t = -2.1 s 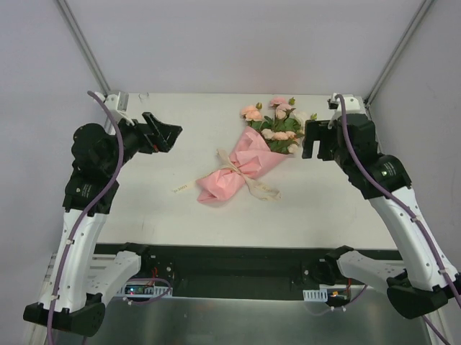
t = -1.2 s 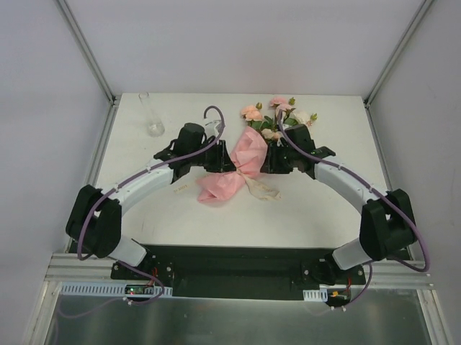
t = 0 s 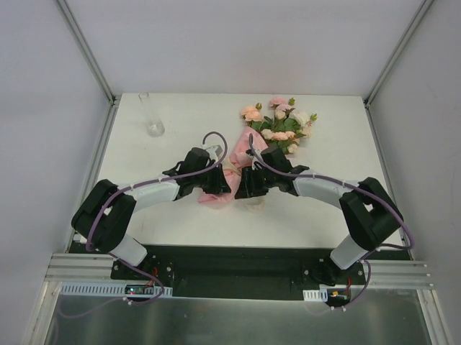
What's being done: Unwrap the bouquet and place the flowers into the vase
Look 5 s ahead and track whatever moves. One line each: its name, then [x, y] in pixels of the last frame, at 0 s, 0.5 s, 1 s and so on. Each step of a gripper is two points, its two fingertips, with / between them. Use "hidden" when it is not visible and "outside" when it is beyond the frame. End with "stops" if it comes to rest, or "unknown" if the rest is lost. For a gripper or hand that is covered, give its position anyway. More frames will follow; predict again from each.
robot's left gripper: [231, 190]/[232, 190] [231, 192]/[235, 192] [217, 164]/[228, 164] [224, 187]/[228, 186] [229, 191]/[237, 191] [194, 169]/[206, 166] [220, 186]/[224, 186] [219, 195]/[222, 194] stops
robot's right gripper: [235, 197]/[242, 195] [249, 181]/[262, 180] [248, 187]/[263, 183] [235, 173]/[242, 172] [230, 176]/[236, 176] [215, 187]/[218, 187] [227, 185]/[232, 184] [232, 171]/[238, 167] [229, 174]/[231, 169] stops

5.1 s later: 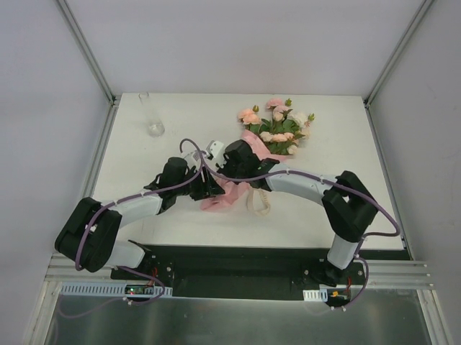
cream printed ribbon: [236, 183] [233, 177] [235, 157] [243, 157] [252, 173] [243, 180] [235, 186] [235, 186] [235, 186] [234, 185] [229, 180]
robot's left gripper: [217, 193]/[224, 191] [220, 194]/[224, 192] [219, 194]/[223, 193] [219, 194]/[223, 193] [215, 189]/[225, 187] [210, 164]/[221, 163] [190, 177]/[204, 175] [181, 182]/[197, 184] [188, 182]/[195, 183] [189, 176]/[189, 176] [177, 154]/[177, 154]
robot's right gripper: [229, 172]/[229, 172] [234, 160]/[234, 160] [247, 124]/[247, 124] [272, 119]/[272, 119] [300, 160]/[300, 160] [268, 185]/[268, 185] [265, 198]/[265, 198] [273, 198]/[273, 198] [271, 198]/[271, 198] [268, 200]/[268, 200] [265, 203]/[265, 203]

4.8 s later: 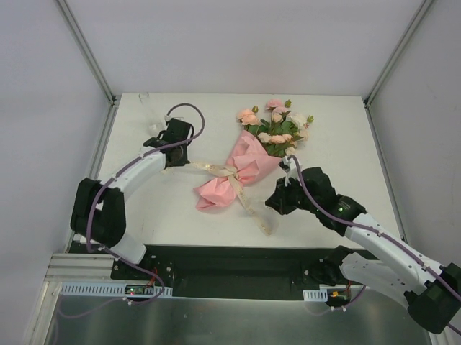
cream printed ribbon: [230, 180] [225, 179] [206, 171] [215, 188] stops
robot's left gripper: [180, 162]/[180, 162] [157, 135]/[157, 135] [114, 111]/[115, 111] [140, 137]/[162, 133] [211, 170]/[218, 169] [222, 176]/[227, 175] [225, 190]/[226, 190] [225, 194]/[229, 193] [231, 184]/[232, 184] [228, 192]/[229, 192] [228, 192]/[229, 192]
robot's right gripper: [266, 202]/[266, 202] [263, 206]/[263, 206] [244, 215]/[244, 215] [231, 189]/[241, 180] [231, 175]/[235, 174] [241, 195]/[244, 194] [235, 175]/[237, 174] [236, 186]/[237, 185] [238, 186]/[239, 185] [238, 177]/[241, 176] [232, 178]/[233, 177]

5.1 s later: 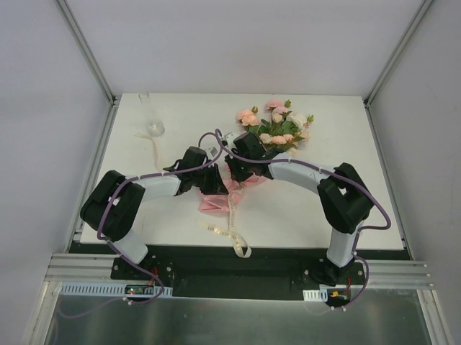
cream printed ribbon: [214, 190] [214, 190] [214, 190] [215, 190] [217, 189] [217, 189] [217, 189] [217, 189] [218, 188] [239, 175] [278, 150]
robot's right gripper: [233, 177]/[234, 177] [232, 176]/[235, 173] [232, 174]/[235, 172] [233, 172]/[233, 172] [231, 163]/[231, 163] [232, 162]/[233, 161] [241, 176]/[242, 175] [239, 179]/[242, 177] [239, 178]/[239, 178] [243, 157]/[243, 157] [331, 117]/[331, 117]

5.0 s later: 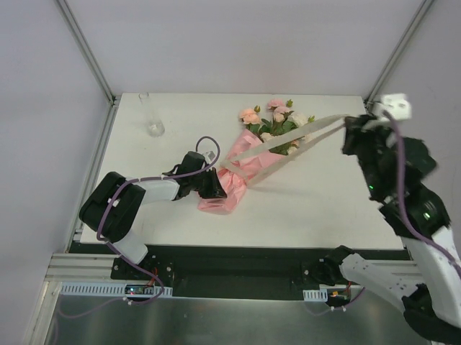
cream printed ribbon: [281, 148] [367, 176] [373, 197] [363, 221] [354, 215] [350, 204] [346, 218] stops
pink wrapping paper: [241, 171] [241, 171] [241, 171] [241, 171] [241, 171] [241, 171] [241, 171] [242, 171] [246, 173] [249, 178] [248, 179]
robot's left gripper: [226, 195]/[227, 195] [225, 194]/[226, 194] [225, 184]/[229, 184] [224, 177]/[232, 180] [219, 187]/[226, 191] [213, 193]/[221, 198] [191, 183]/[205, 182] [202, 185]/[214, 183] [242, 197]/[253, 204] [250, 220]/[262, 234] [233, 195]/[246, 207]
robot's right gripper: [349, 116]/[349, 116] outside outside outside [372, 122]/[372, 122] [424, 168]/[424, 168] [374, 208]/[375, 209] [329, 182]/[350, 193] [299, 180]/[319, 184] [291, 172]/[311, 173] [263, 159]/[281, 156]

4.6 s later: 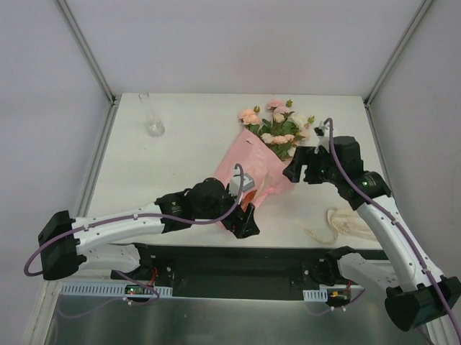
pink wrapping paper: [249, 178] [247, 179] [251, 187] [252, 192] [248, 189] [245, 185] [239, 185] [231, 193] [228, 197] stops
robot's left gripper: [247, 215]/[260, 230] [230, 189]/[244, 200] [228, 180]/[239, 182] [247, 190]/[259, 200] [225, 162]/[225, 162] [177, 151]/[197, 152] [165, 157]/[187, 161] [140, 164]/[163, 167] [199, 175]/[214, 176] [231, 167]/[239, 168] [248, 175]/[254, 177]
robot's right gripper: [284, 172]/[304, 171] [257, 156]/[275, 153] [267, 214]/[279, 211] [275, 228]/[289, 226] [272, 230]/[285, 228] [250, 205]/[266, 201] [213, 206]/[228, 200] [173, 242]/[183, 223] [244, 220]/[251, 216] [276, 222]/[278, 222] [281, 198]/[284, 199]

